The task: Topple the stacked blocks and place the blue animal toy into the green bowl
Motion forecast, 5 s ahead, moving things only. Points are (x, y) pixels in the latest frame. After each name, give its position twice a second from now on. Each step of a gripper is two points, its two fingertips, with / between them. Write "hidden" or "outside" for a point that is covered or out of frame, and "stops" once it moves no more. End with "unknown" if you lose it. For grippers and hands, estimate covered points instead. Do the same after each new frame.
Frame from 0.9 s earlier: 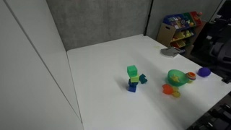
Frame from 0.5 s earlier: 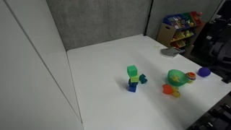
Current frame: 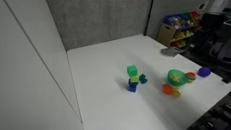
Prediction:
green block: (132, 71) (132, 71) (132, 71) (132, 71) (132, 71) (132, 71) (120, 72) (107, 74) (96, 77) (84, 80) (83, 80)
lime block: (134, 77) (134, 77) (134, 77) (134, 77) (134, 77) (134, 77) (125, 76) (116, 78) (109, 80) (101, 83) (100, 83)
dark teal block: (133, 82) (133, 82) (133, 82) (133, 82) (133, 82) (133, 82) (129, 82) (125, 81) (121, 81) (118, 80) (117, 80)
blue block: (132, 87) (132, 87) (132, 87) (132, 87) (132, 87) (132, 87) (131, 87) (129, 86) (127, 86) (125, 85) (125, 85)
gripper: (197, 48)/(191, 52) (177, 54)/(170, 58) (165, 62)/(158, 67) (160, 71)/(153, 76) (155, 79)/(149, 84) (151, 82)/(145, 88) (142, 81)/(136, 87) (132, 70)/(125, 76) (138, 63)/(132, 67) (144, 66)/(137, 70) (145, 70)/(138, 74)

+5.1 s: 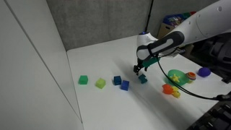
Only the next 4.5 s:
blue animal toy: (143, 79) (143, 79) (144, 76) (156, 72) (168, 67) (179, 68) (174, 72) stops
gripper: (146, 71)/(138, 74) (147, 74)/(140, 78) (146, 73)/(142, 75) (152, 65)/(149, 66) (169, 61)/(166, 63) (182, 65)/(179, 66) (188, 61)/(180, 64) (189, 52)/(178, 56) (190, 45)/(180, 49) (194, 40)/(184, 44)

